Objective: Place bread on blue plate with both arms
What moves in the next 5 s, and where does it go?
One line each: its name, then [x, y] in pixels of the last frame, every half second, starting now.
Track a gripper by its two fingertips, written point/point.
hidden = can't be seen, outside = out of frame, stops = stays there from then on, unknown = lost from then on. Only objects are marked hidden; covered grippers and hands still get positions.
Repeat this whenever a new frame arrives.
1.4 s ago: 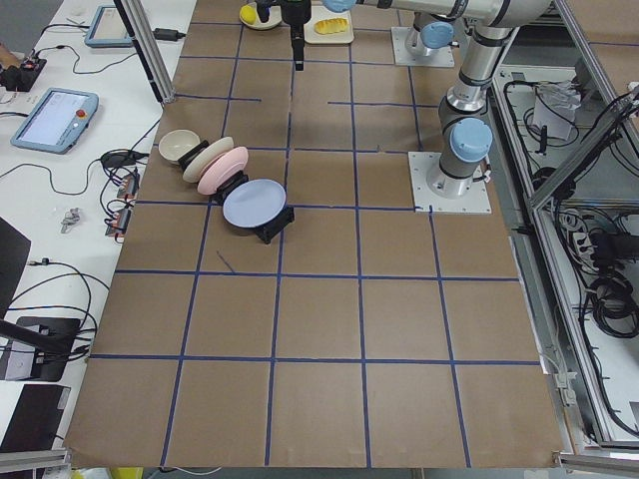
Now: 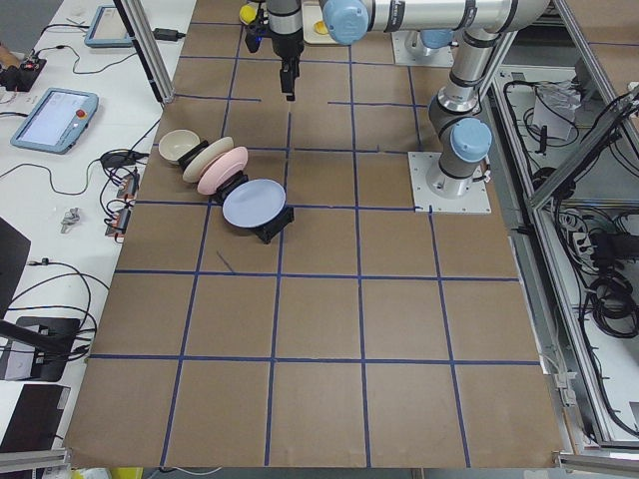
blue plate: [254, 203] [254, 203] [254, 203] [254, 203] [254, 203] [254, 203] [254, 203] [254, 203] [258, 196] [262, 190] [270, 151]
robot's left gripper: [291, 101]/[296, 79] [274, 153]/[282, 128] [253, 205]/[265, 178] [239, 224]/[251, 198] [236, 233]/[247, 207] [237, 235]/[247, 209] [240, 237]/[249, 212] [244, 231]/[249, 219] [245, 222]/[245, 220] [255, 211]/[255, 209] [270, 177]/[271, 175]
robot's right gripper: outside outside outside [328, 16]/[324, 7] [327, 23]/[323, 14] [330, 27]/[326, 19] [329, 28]/[326, 20] [328, 26]/[327, 25] [328, 6]/[327, 4] outside outside

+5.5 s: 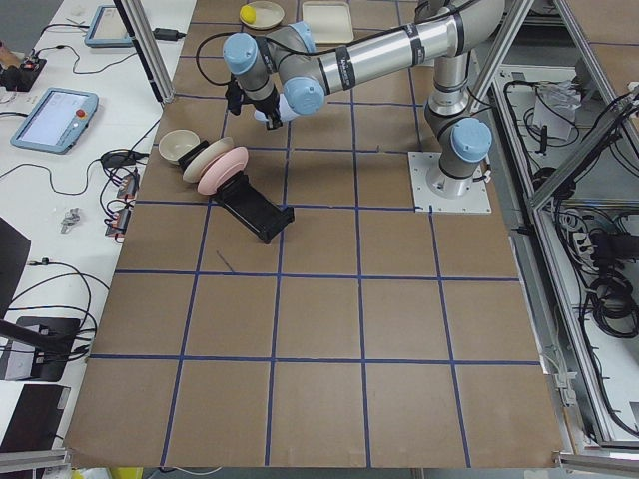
blue plate: [280, 105] [277, 82] [277, 69] [284, 81] [286, 87] [288, 92] stops
yellow bread: hidden hidden hidden hidden hidden hidden hidden [304, 44] [294, 76] [291, 83] [290, 86]
robot's left gripper: [280, 127]/[280, 125] [273, 95]/[273, 93] [275, 84]/[275, 82] [282, 97]/[282, 95] [284, 102]/[284, 98] [278, 107]/[279, 89] [279, 97]/[281, 76] [294, 77]/[295, 58] [300, 86]/[299, 66] stops
robot's right gripper: outside outside outside outside outside outside [312, 12]/[312, 11] [298, 57]/[297, 55] [290, 79]/[290, 77] [287, 83]/[287, 82] [289, 88]/[287, 84]

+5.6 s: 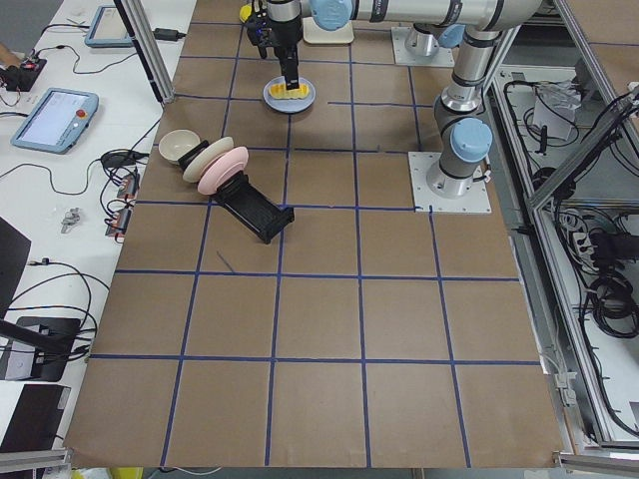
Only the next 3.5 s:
robot's left gripper: [296, 89]/[294, 69] [295, 86]/[293, 65] [296, 87]/[294, 65] [300, 84]/[299, 64] [304, 83]/[304, 62] stops
robot's right gripper: [289, 89]/[285, 75] [277, 57]/[274, 42] [285, 5]/outside outside outside stops

